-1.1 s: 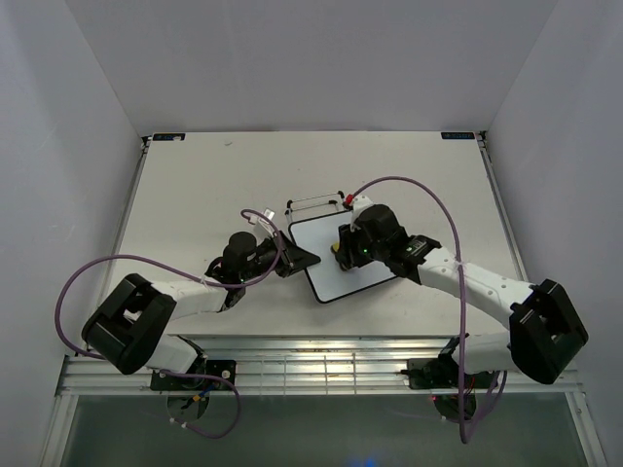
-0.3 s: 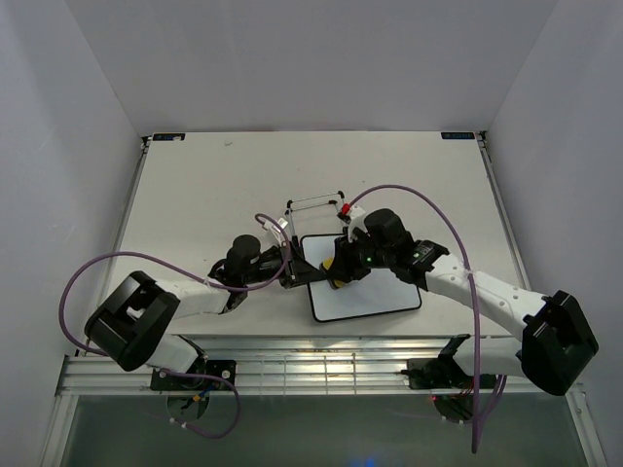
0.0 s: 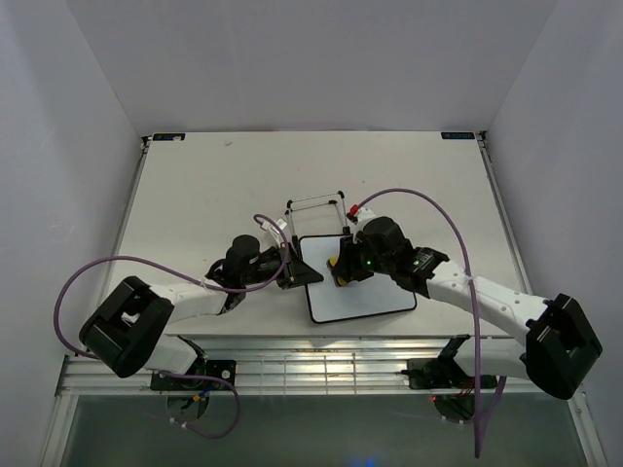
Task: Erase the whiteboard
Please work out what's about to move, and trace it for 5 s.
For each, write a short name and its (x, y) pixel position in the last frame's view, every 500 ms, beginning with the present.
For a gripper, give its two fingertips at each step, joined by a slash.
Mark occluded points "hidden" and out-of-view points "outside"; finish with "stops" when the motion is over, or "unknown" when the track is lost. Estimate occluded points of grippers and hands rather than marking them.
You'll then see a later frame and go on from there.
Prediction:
black-framed whiteboard: (356, 276) (352, 277) (364, 265) (343, 242) (328, 214) (324, 190) (319, 184) (320, 196) (317, 198) (315, 203) (317, 205)
yellow eraser: (338, 270) (399, 260) (442, 220) (443, 223) (443, 227) (441, 229) (441, 229) hidden hidden hidden hidden
robot's left gripper: (323, 278)/(323, 277) (320, 278)/(321, 277) (323, 269)/(323, 269) (306, 249)/(307, 249) (288, 225)/(289, 225) (290, 199)/(291, 199) (282, 194)/(282, 195) (282, 202)/(282, 202) (280, 203)/(280, 203) (278, 204)/(278, 205) (278, 208)/(278, 208)
robot's right gripper: (334, 270)/(343, 267) (393, 258)/(402, 259) (439, 215)/(448, 218) (440, 221)/(448, 225) (432, 220)/(452, 227) (435, 207)/(463, 215) (412, 217)/(440, 218) (406, 223)/(434, 223) (403, 224)/(431, 223) stops

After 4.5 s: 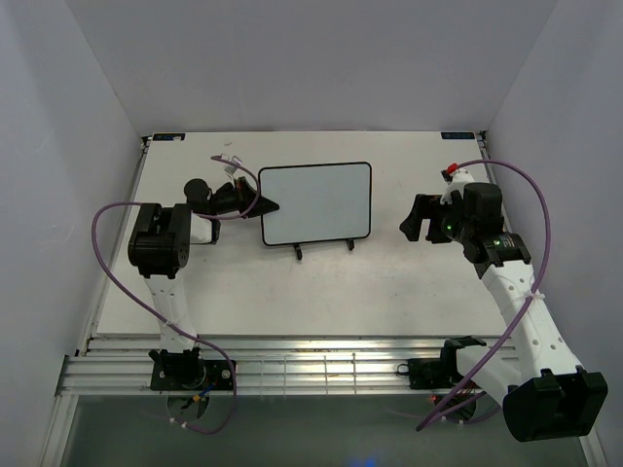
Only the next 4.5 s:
robot's left gripper: (278, 204)/(278, 205) (278, 208)/(278, 208) (282, 212)/(282, 213) (278, 213)/(278, 214) (272, 214)/(276, 217) (262, 201)/(276, 208) (204, 173)/(230, 162) (158, 190)/(195, 180) (145, 229)/(186, 222) (140, 233)/(182, 225)
robot's right gripper: (402, 225)/(430, 224) (401, 225)/(430, 224) (401, 225)/(430, 223) (401, 225)/(430, 223) (401, 225)/(429, 223) (401, 225)/(429, 223) (407, 223)/(437, 222) (427, 216)/(461, 215) (437, 238)/(474, 237) (444, 241)/(482, 240)

